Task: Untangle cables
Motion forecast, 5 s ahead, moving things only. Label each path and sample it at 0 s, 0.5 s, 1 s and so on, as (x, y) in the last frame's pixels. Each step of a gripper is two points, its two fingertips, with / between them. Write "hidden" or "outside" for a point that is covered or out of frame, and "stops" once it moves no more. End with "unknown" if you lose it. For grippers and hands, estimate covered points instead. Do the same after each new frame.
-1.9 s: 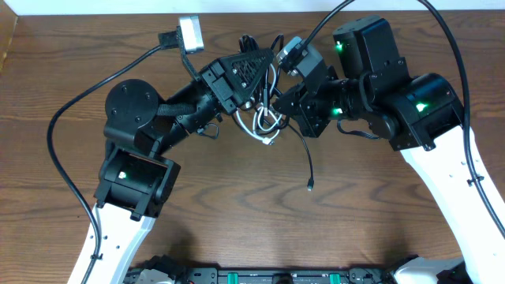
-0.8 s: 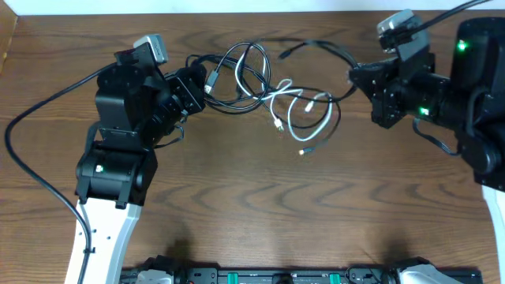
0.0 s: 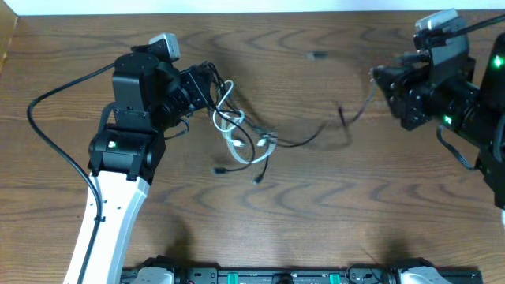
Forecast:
white cable: (237, 131) (249, 96) (262, 110) (265, 114) (268, 118) (302, 97) (335, 76) (355, 63) hidden hidden hidden
long black cable: (245, 114) (256, 99) (264, 106) (266, 109) (267, 114) (261, 105) (256, 96) (244, 90) (223, 89) (201, 88) (227, 98)
short black cable: (276, 122) (270, 114) (280, 122) (280, 125) (279, 130) (277, 115) (274, 100) (264, 93) (243, 100) (223, 106) (243, 115)
robot's left gripper: (208, 71)/(210, 71) (253, 51)/(255, 52) (279, 69)/(280, 70) (282, 70)/(283, 71) (279, 68)/(281, 69) (277, 72)/(278, 73) (239, 46)/(240, 46) (174, 24)/(176, 23) (166, 20)/(168, 20) (189, 24)/(190, 24) (227, 34)/(228, 34)
robot's right gripper: (373, 74)/(401, 61) (348, 95)/(394, 72) (298, 88)/(324, 66) (288, 87)/(310, 69) (288, 80)/(305, 65) (301, 67)/(301, 67) (404, 43)/(404, 43) (485, 44)/(485, 44) outside outside outside

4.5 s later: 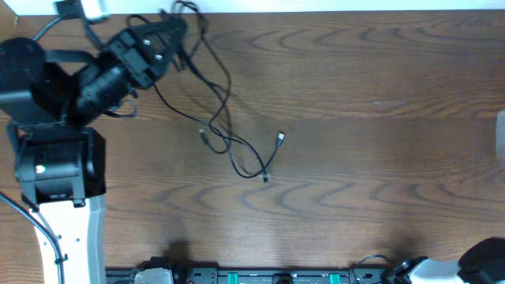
long black cable: (201, 88) (227, 98) (252, 107) (274, 115) (281, 118) (288, 120) (293, 122) (293, 122) (292, 121) (294, 116) (294, 114)
short black cable: (223, 106) (243, 115) (264, 123) (283, 131) (297, 138) (311, 145) (322, 150) stops
robot's left gripper: (189, 24)/(190, 24) (227, 34)/(228, 34) (273, 50)/(275, 50) (289, 63)/(292, 63) (292, 38)/(295, 39) (238, 65)/(243, 66) (247, 71)/(253, 73) stops
robot's right gripper: outside outside outside (387, 76)/(428, 52) (360, 95)/(401, 67) (355, 107)/(393, 94) (349, 130)/(375, 127) (337, 141)/(347, 140) (336, 142)/(336, 142) (340, 71)/(340, 71) outside

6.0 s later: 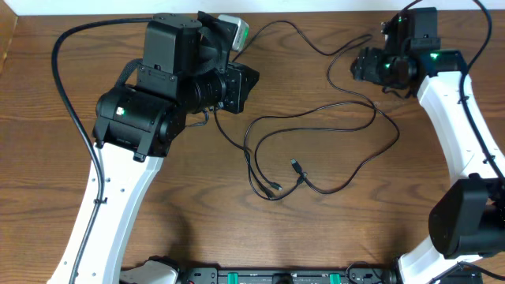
long black cable: (294, 104) (294, 104) (294, 104) (294, 104) (292, 101) (282, 92) (295, 89) (341, 96) (368, 112) (384, 125) (394, 132)
short black cable: (322, 147) (322, 147) (322, 147) (322, 147) (321, 146) (317, 139) (318, 137) (329, 141) (337, 143) (340, 144) (343, 145)
robot's left gripper: (251, 72)/(259, 75) (266, 77)/(274, 80) (279, 77)/(288, 82) (287, 79)/(296, 84) (287, 79)/(296, 84) (287, 78)/(296, 84) (289, 69)/(297, 73) (294, 78)/(302, 81) (294, 84)/(303, 88) (302, 89)/(310, 93) (310, 94)/(318, 98)
robot's right gripper: (352, 65)/(376, 71) (342, 62)/(364, 69) (335, 49)/(353, 55) (324, 59)/(341, 65) (332, 55)/(332, 55) (332, 3)/(332, 3) outside outside outside outside outside

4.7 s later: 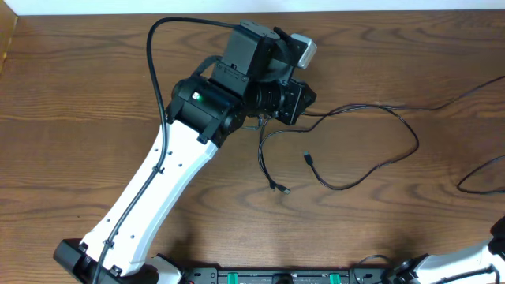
robot's left gripper: (308, 93)/(316, 98) (310, 94)/(318, 98) (309, 91)/(318, 96) (291, 80)/(303, 88) (292, 77)/(305, 84) (292, 74)/(306, 81) (288, 77)/(302, 85) (286, 76)/(303, 87) (288, 70)/(306, 80) stops
robot's right gripper: outside outside outside (491, 60)/outside (443, 92)/(478, 115) (404, 90)/(432, 105) (374, 102)/(404, 106) (388, 109)/(413, 86) (392, 119)/(409, 100) (394, 117)/(402, 107) (393, 112)/(393, 112)

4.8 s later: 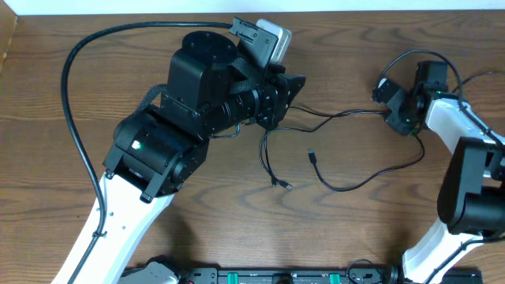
long black cable: (396, 133) (396, 128) (396, 126) (396, 124) (396, 123) (396, 123) (396, 123) (396, 123) (401, 119) (437, 103) (452, 114)
short black cable: (345, 146) (338, 126) hidden hidden hidden hidden hidden (464, 85) stops
robot's left gripper: (289, 68)/(306, 79) (288, 68)/(305, 78) (296, 67)/(312, 75) (304, 75)/(320, 83) (311, 86)/(326, 95) (300, 88)/(317, 101) (288, 92)/(307, 106) (285, 97)/(304, 111) stops
robot's right gripper: (390, 119)/(398, 111) (378, 93)/(378, 93) outside outside outside (366, 76)/(407, 58) (307, 132)/(318, 106) (290, 124)/(294, 98) (293, 104)/(293, 104) (388, 25)/(388, 25) outside

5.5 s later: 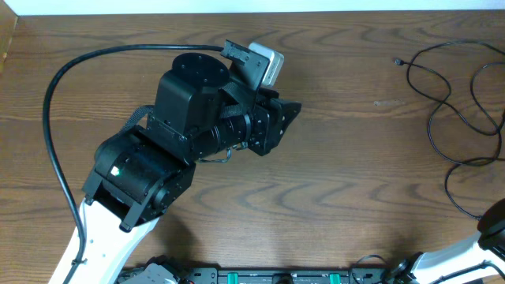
robot's left gripper: (283, 94)/(302, 105) (243, 63)/(262, 70) (161, 47)/(175, 47) (130, 54)/(177, 54) (143, 41)/(197, 44) (152, 34)/(196, 16) (160, 34)/(197, 9) (78, 55)/(148, 53) (60, 145)/(128, 137) (117, 149)/(168, 146) (150, 162)/(192, 163)
robot's right gripper: outside (390, 42)/(438, 19) (357, 48)/(407, 35) (397, 43)/(460, 43) (394, 81)/(455, 80) stops

